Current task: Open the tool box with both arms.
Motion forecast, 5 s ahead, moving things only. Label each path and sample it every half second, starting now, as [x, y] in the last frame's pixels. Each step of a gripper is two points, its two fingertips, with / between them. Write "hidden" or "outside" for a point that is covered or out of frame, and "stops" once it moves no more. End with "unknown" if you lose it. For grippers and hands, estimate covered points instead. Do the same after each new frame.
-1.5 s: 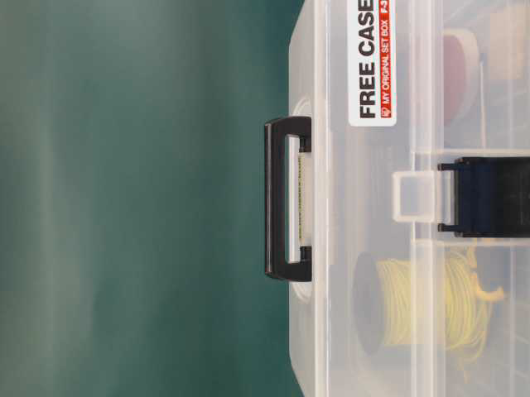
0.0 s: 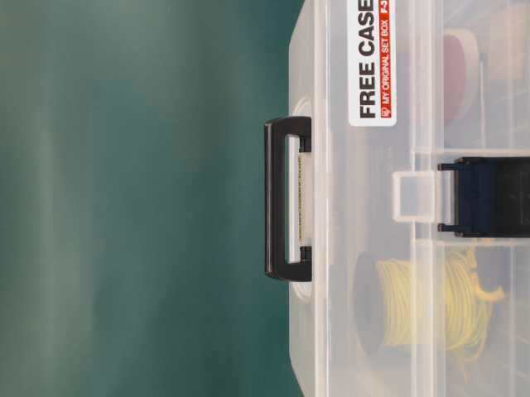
translucent plastic toolbox lid: [352, 197] [352, 197] [352, 197] [343, 197] [317, 196] [288, 194] [268, 193] [264, 195] [260, 196] [261, 198] [268, 200]
right gripper: outside outside outside outside outside outside outside outside outside [236, 35]/[228, 37] [243, 41]/[236, 44]

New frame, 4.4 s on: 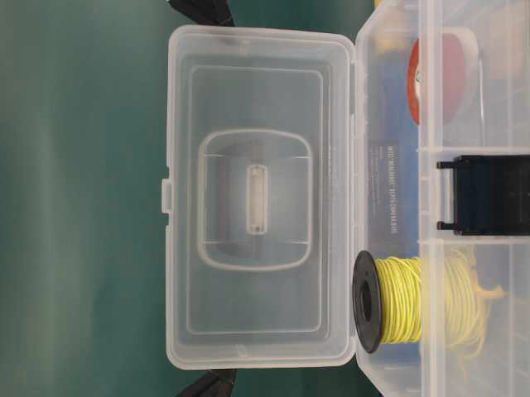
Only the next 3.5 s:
translucent plastic toolbox lid: [259, 198] [266, 200] [275, 200] [286, 200] [289, 200] stops
left gripper: [233, 363]/[224, 362] [236, 357]/[228, 357] [244, 358]/[236, 356] [247, 367]/[239, 363] outside outside outside outside
right gripper: [234, 33]/[226, 35] [243, 41]/[235, 43] [247, 44]/[239, 47] [249, 44]/[242, 48] [254, 33]/[247, 38] [259, 22]/[250, 27] outside outside

